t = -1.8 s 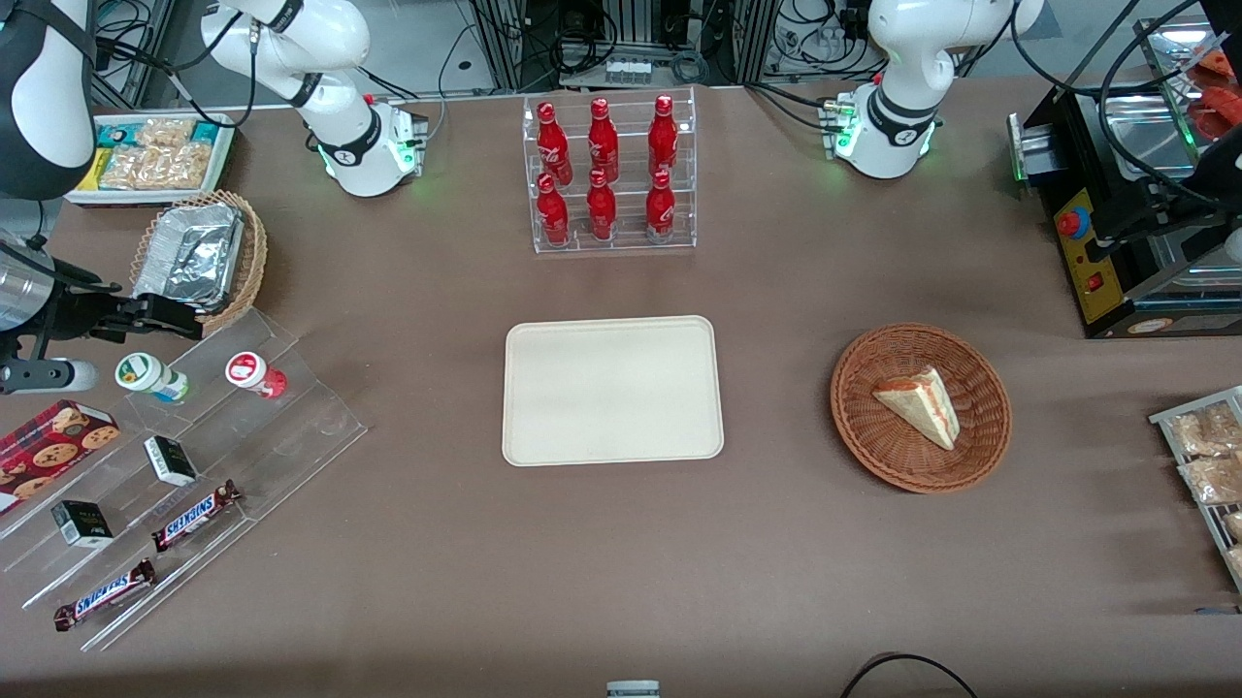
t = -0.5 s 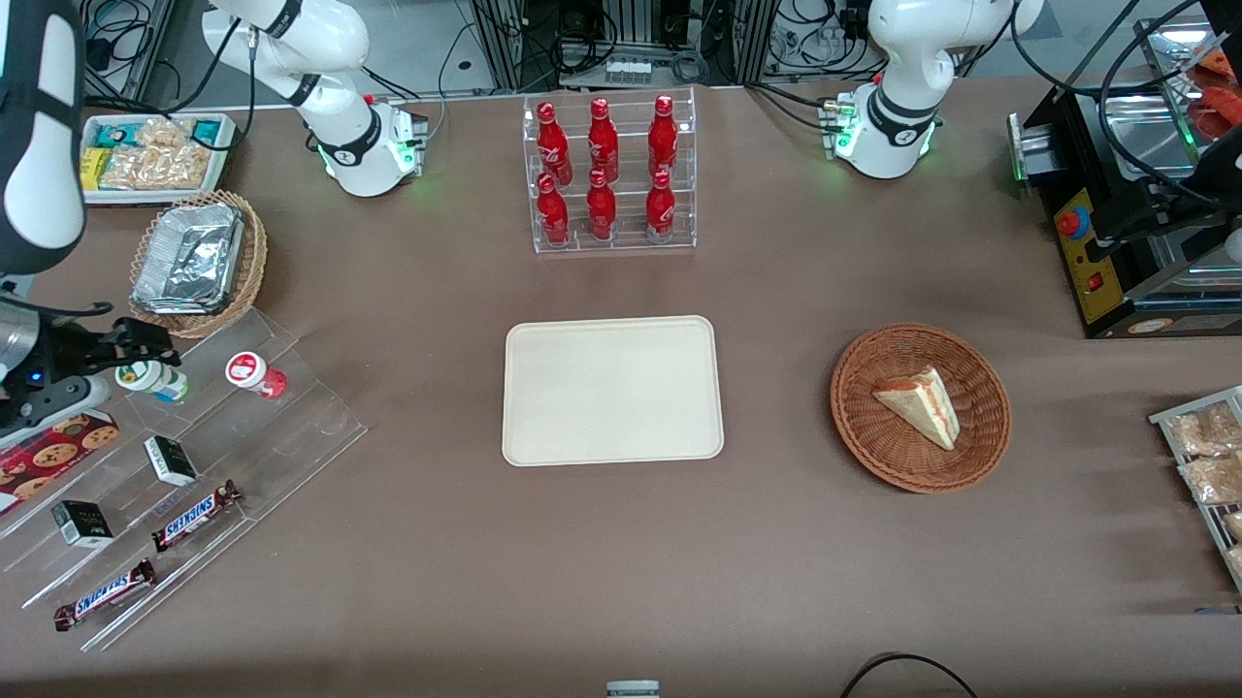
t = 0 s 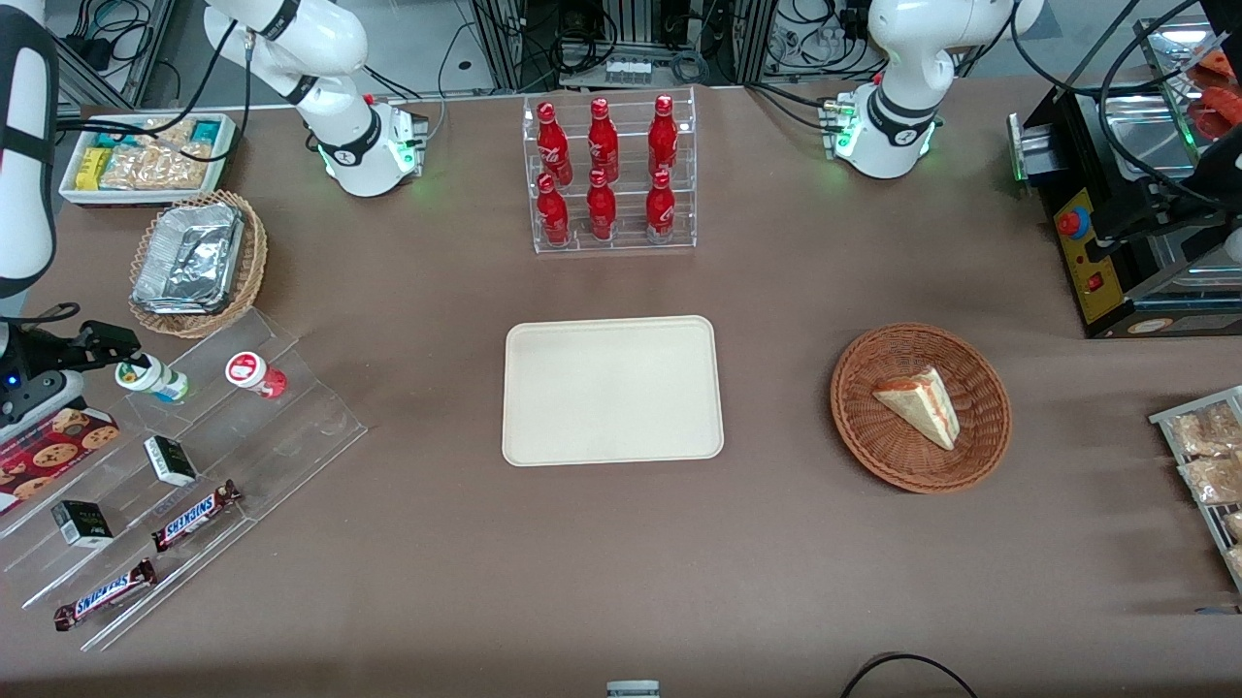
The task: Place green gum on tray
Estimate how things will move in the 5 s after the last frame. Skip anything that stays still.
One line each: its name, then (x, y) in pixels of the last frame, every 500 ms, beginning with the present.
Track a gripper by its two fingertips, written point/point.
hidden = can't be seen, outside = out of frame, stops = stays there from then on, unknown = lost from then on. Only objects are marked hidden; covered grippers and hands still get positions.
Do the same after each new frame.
white gum canister with green label: (151, 376) (151, 376) (151, 376) (151, 376) (151, 376) (151, 376) (151, 376) (179, 378) (222, 380) (272, 381) (395, 376)
gripper: (86, 402)/(145, 364) (87, 405)/(142, 365) (100, 398)/(152, 358) (106, 394)/(157, 354) (111, 393)/(162, 353) (116, 394)/(163, 357) (130, 389)/(160, 364) (118, 394)/(150, 368) (145, 401)/(179, 376) (245, 390)/(279, 371) (375, 370)/(411, 359)

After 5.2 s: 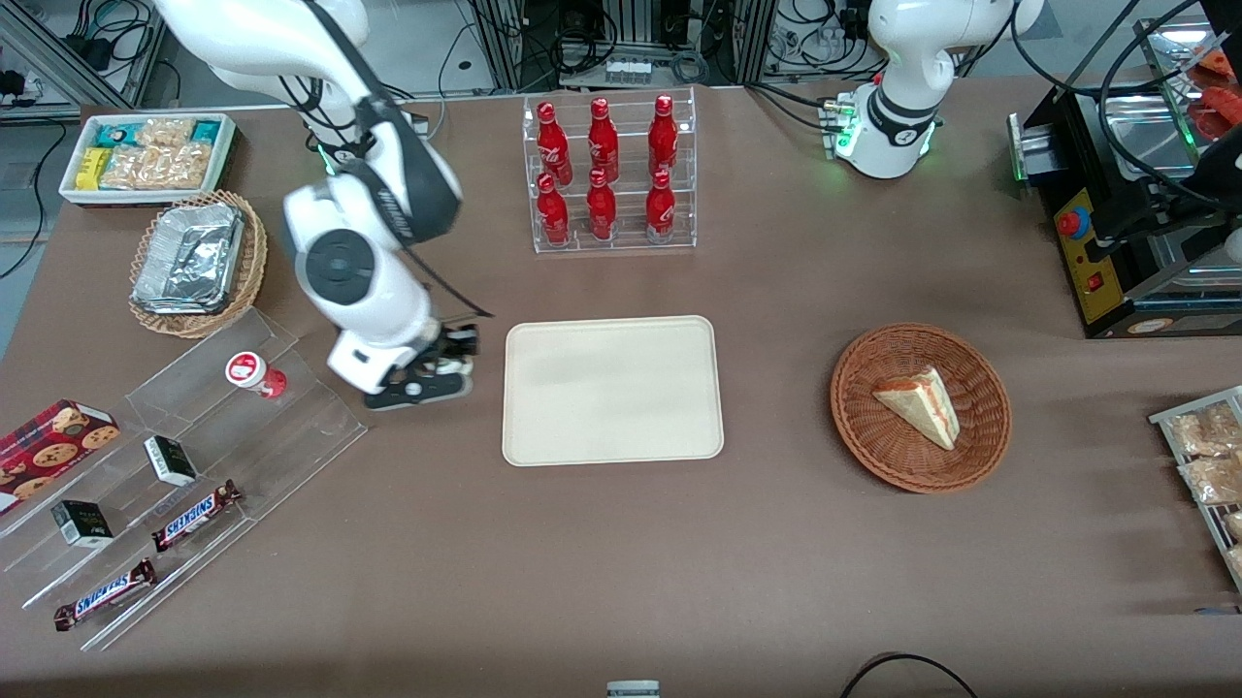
white gum canister with green label: (446, 374) hidden hidden hidden hidden hidden hidden hidden (598, 384) stops
gripper: (423, 366)/(459, 359) (520, 369)/(554, 368) (575, 384)/(607, 386) (582, 386)/(613, 387) (580, 388)/(615, 388) (570, 390)/(621, 390) (565, 398)/(617, 396) (532, 382)/(587, 378) (465, 385)/(524, 376) (367, 405)/(429, 394) (256, 388)/(321, 381)

